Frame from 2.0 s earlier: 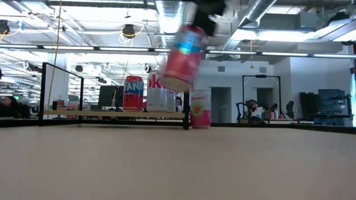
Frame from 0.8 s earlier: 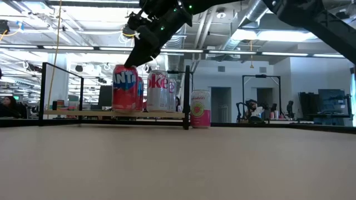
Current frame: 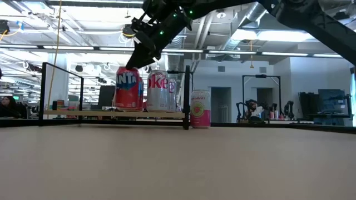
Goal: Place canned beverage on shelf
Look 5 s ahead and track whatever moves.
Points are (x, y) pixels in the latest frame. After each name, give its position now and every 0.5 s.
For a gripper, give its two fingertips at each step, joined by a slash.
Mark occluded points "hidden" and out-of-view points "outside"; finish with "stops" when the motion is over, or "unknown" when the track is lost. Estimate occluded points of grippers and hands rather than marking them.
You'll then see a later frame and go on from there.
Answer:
pink and white Spindrift can: (200, 109) (200, 109) (200, 109) (200, 109) (200, 109) (200, 109) (201, 109) (201, 109) (205, 102) (202, 76) (183, 36)
robot's right gripper: (127, 65)/(132, 67) (127, 65)/(132, 68) (126, 63)/(132, 66) (132, 54)/(138, 58) (194, 36)/(199, 44) (202, 82)/(208, 85) (193, 86)/(200, 89) (195, 93)/(203, 96) (197, 91)/(204, 94) (211, 55)/(215, 62) outside/(183, 16)

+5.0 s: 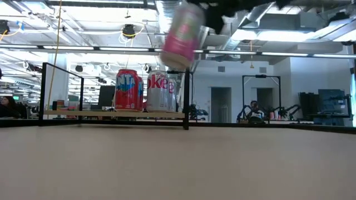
pink and white Spindrift can: (183, 36) (93, 30) (86, 78) (98, 87) (102, 90) (102, 90) (102, 90) (102, 90) (103, 90) (105, 91) (108, 92)
robot's left gripper: outside outside outside outside outside outside outside (103, 24)/(100, 22) (98, 61)/(98, 61) (102, 78)/(102, 78) (105, 79)/(105, 79)
robot's right gripper: outside/(183, 16) outside/(104, 13) (86, 49)/(93, 56) (99, 62)/(106, 68) (100, 58)/(110, 66) outside/(142, 17) outside/(119, 16) outside/(158, 12) outside/(197, 7) outside/(206, 3) outside/(208, 4)

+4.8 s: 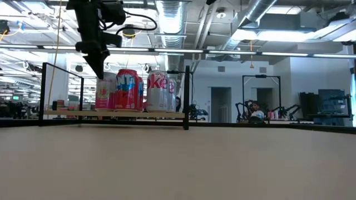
robot's left gripper: (103, 79)/(103, 79) (105, 88)/(105, 88) (104, 93)/(104, 93) (113, 84)/(113, 84) (111, 85)/(111, 85) (107, 79)/(107, 79) (102, 16)/(102, 16) (109, 0)/(109, 0) (110, 7)/(110, 7) (109, 10)/(109, 10) (109, 10)/(109, 10)
robot's right gripper: outside/(208, 4) outside/(208, 5) outside/(211, 6) outside/(210, 6) outside/(211, 6) outside/(219, 10) outside outside outside stops

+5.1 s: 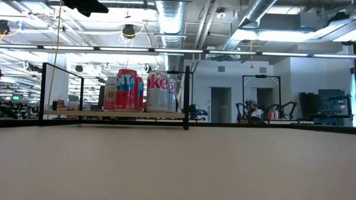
pink and white Spindrift can: hidden hidden (249, 103) (144, 106) (49, 110) (14, 113) (17, 113) (22, 114) (29, 114) (42, 114) (55, 114)
robot's left gripper: (109, 10)/(109, 10) (109, 10)/(109, 10) (109, 12)/(109, 12) (108, 12)/(108, 12) (108, 15)/(108, 15) (97, 5)/(97, 5) (92, 47)/(92, 47) (47, 58)/(47, 58) (37, 65)/(37, 64) (48, 80)/(54, 79) (59, 88)/(79, 86)
robot's right gripper: outside outside (204, 77)/(211, 93) (111, 63)/(118, 70) (76, 50)/(85, 55) (81, 46)/(84, 49) (178, 17)/(178, 19) (223, 14)/(222, 14) (226, 39)/(225, 39) (224, 34)/(224, 34) (226, 35)/(226, 35)

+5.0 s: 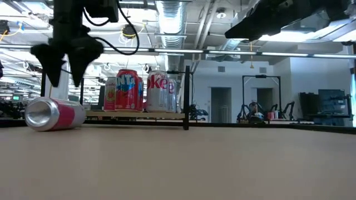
pink and white Spindrift can: (55, 114) (59, 99) (64, 84) (97, 3) (111, 1) (123, 1) (131, 10) (121, 22) (124, 14) (127, 6) (129, 4)
robot's left gripper: (59, 88)/(79, 86) (57, 140)/(84, 133) (45, 114)/(58, 114) (114, 17)/outside outside outside (152, 9)/outside (141, 24)/(137, 7) outside (144, 2)/outside (157, 7)/outside
robot's right gripper: (226, 35)/(226, 35) (225, 33)/(225, 33) (225, 34)/(225, 34) (222, 25)/(221, 26) outside outside (154, 2)/(155, 2) (157, 8)/(159, 11) (145, 2)/(150, 20) outside/(148, 14) (141, 4)/(149, 23)

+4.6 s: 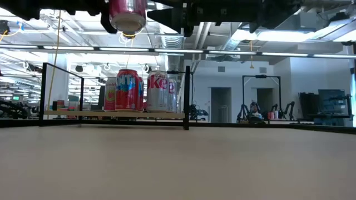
pink and white Spindrift can: (128, 4) (129, 4) (129, 4) (134, 12) (146, 19) (159, 17) (159, 16) (159, 21) (174, 19) (185, 17) (186, 18)
robot's left gripper: (147, 4)/outside (156, 8)/outside (148, 2)/outside (152, 11)/outside (164, 16)/outside (179, 13)/outside (179, 21)/(179, 1) (155, 0)/outside outside outside outside
robot's right gripper: outside/(148, 13) (141, 8)/(149, 26) (141, 19)/(149, 33) (141, 21)/(148, 34) (141, 18)/(149, 33) (141, 21)/(148, 35) (142, 26)/(148, 37) (144, 35)/(149, 44) (182, 18)/(157, 38) (195, 21)/(164, 41) (195, 22)/(163, 40)

